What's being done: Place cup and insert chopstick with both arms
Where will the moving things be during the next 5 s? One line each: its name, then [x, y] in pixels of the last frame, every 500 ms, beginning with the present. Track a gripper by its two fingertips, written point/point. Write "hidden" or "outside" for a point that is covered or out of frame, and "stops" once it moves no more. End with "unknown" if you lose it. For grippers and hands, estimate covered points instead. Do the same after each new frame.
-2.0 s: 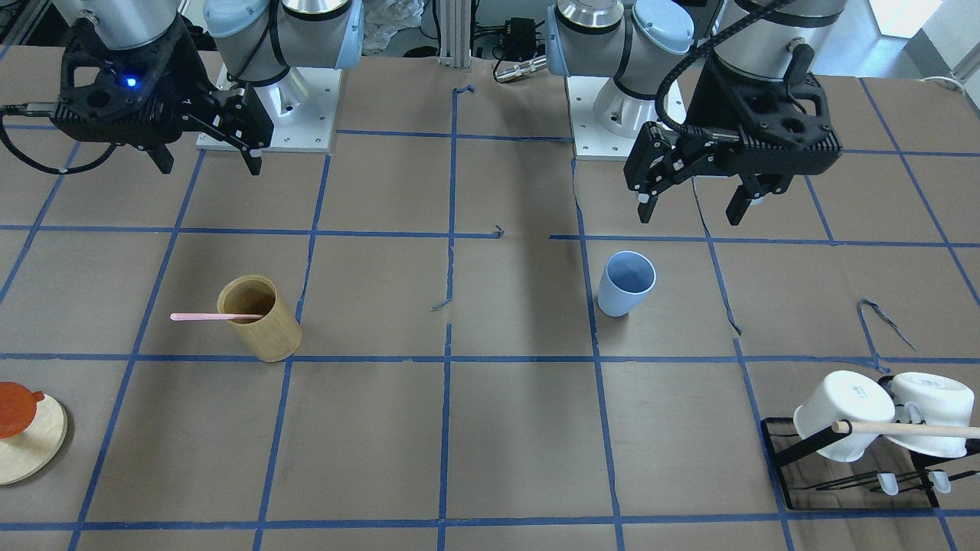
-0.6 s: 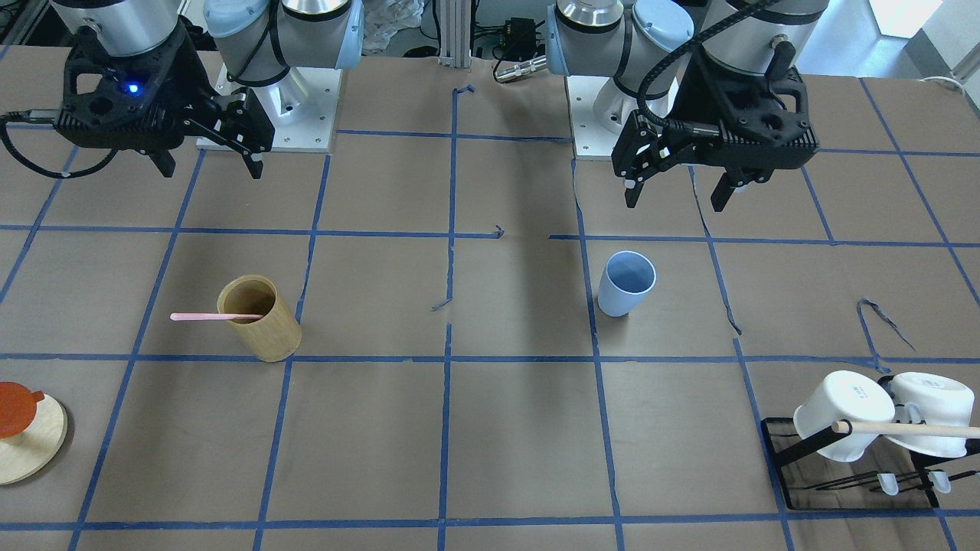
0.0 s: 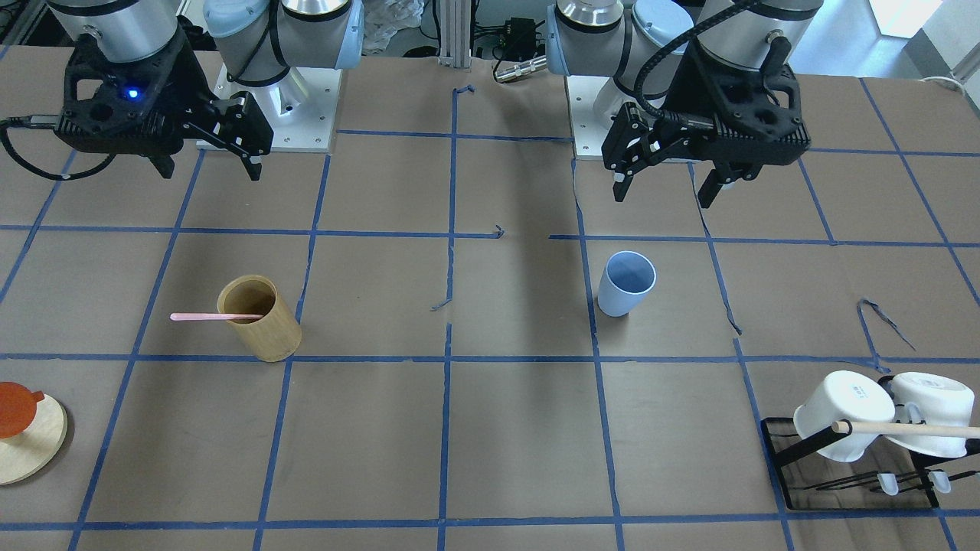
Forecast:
light blue cup: [626, 283] [626, 283] [626, 283] [626, 283] [626, 283] [625, 283] [586, 286] [519, 292] [468, 298] [454, 306] [449, 309]
pink chopstick: [222, 317] [222, 317] [222, 317] [222, 317] [222, 317] [222, 317] [222, 316] [222, 316] [220, 316] [214, 319] [196, 315]
robot's left gripper: [698, 202]/[621, 197] [699, 198]/[623, 192] [720, 236]/[651, 227] [704, 261]/[647, 253] [685, 275]/[635, 269] [664, 280]/[640, 278] [637, 281]/[634, 281] [551, 276]/[549, 275] [494, 288]/[491, 288] [480, 299]/[477, 299] [482, 300]/[460, 300]
robot's right gripper: [255, 177]/[175, 174] [245, 199]/[169, 188] [234, 293]/[170, 271] [219, 318]/[165, 292] [210, 325]/[179, 309] [198, 329]/[176, 317] [196, 329]/[179, 319] [198, 328]/[181, 319] [193, 325]/[188, 322] [188, 327]/[183, 324] [162, 322]/[156, 319]

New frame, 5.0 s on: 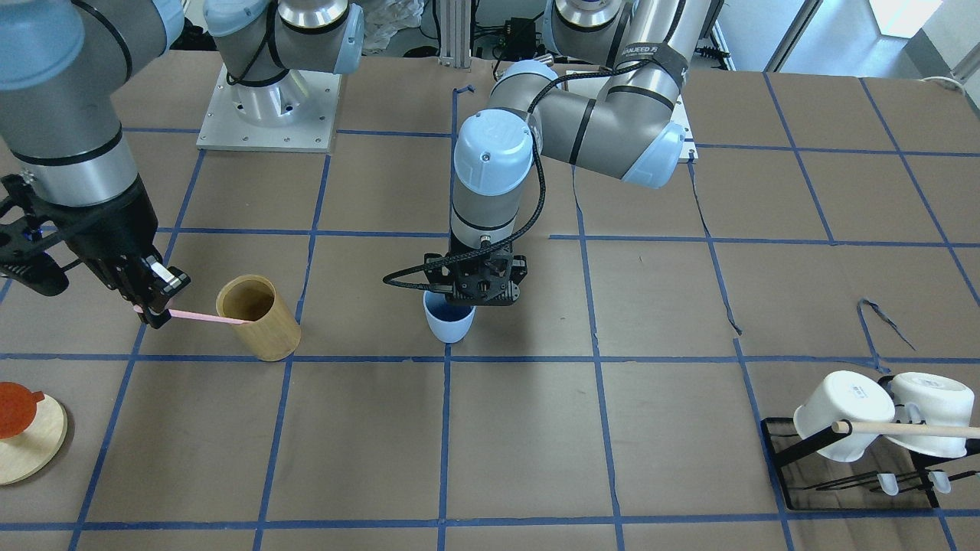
pink chopstick: [196, 315] [205, 287] [299, 288] [392, 293] [405, 297] [417, 300] [425, 305] [424, 313] [423, 321] stops
robot's left gripper: [482, 300]/[460, 300] [523, 280]/[461, 277] [624, 246]/[554, 241] [687, 196]/[613, 191] [707, 192]/[631, 186] [737, 219]/[661, 216] [737, 233]/[662, 228] [732, 242]/[658, 237] [736, 239]/[660, 234] [737, 223]/[659, 218] [735, 216]/[658, 211]
robot's right gripper: [162, 322]/[156, 319] [159, 285]/[153, 282] [262, 276]/[255, 274] [378, 283]/[371, 280] [403, 278]/[396, 275] [406, 278]/[400, 275] [414, 281]/[386, 269] [424, 262]/[354, 240] [388, 244]/[316, 229] [307, 230]/[231, 220] [292, 192]/[215, 189]

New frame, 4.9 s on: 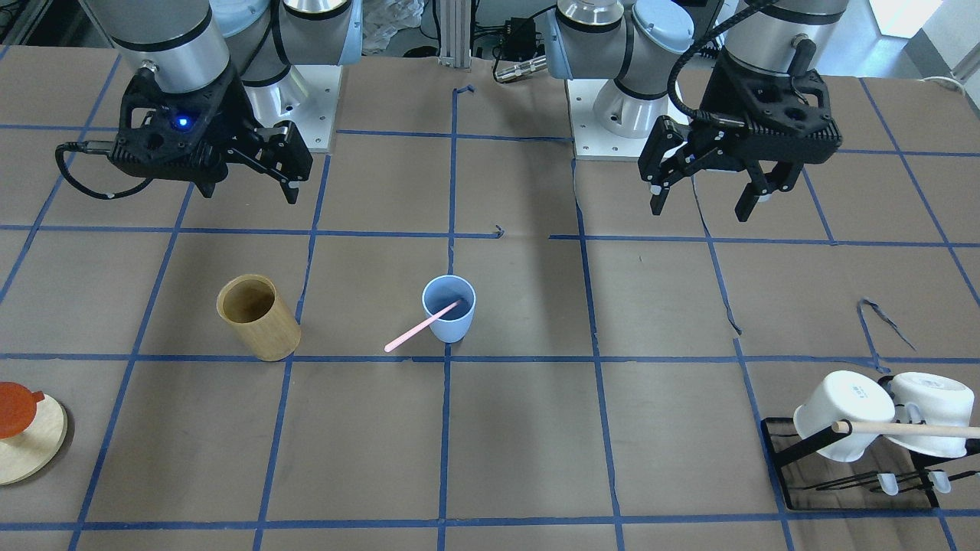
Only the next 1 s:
robot's left gripper: [736, 217]/[658, 212] [732, 215]/[655, 209] [711, 206]/[634, 196]
robot's right gripper: [291, 199]/[215, 193] [282, 185]/[204, 183] [267, 181]/[188, 178]

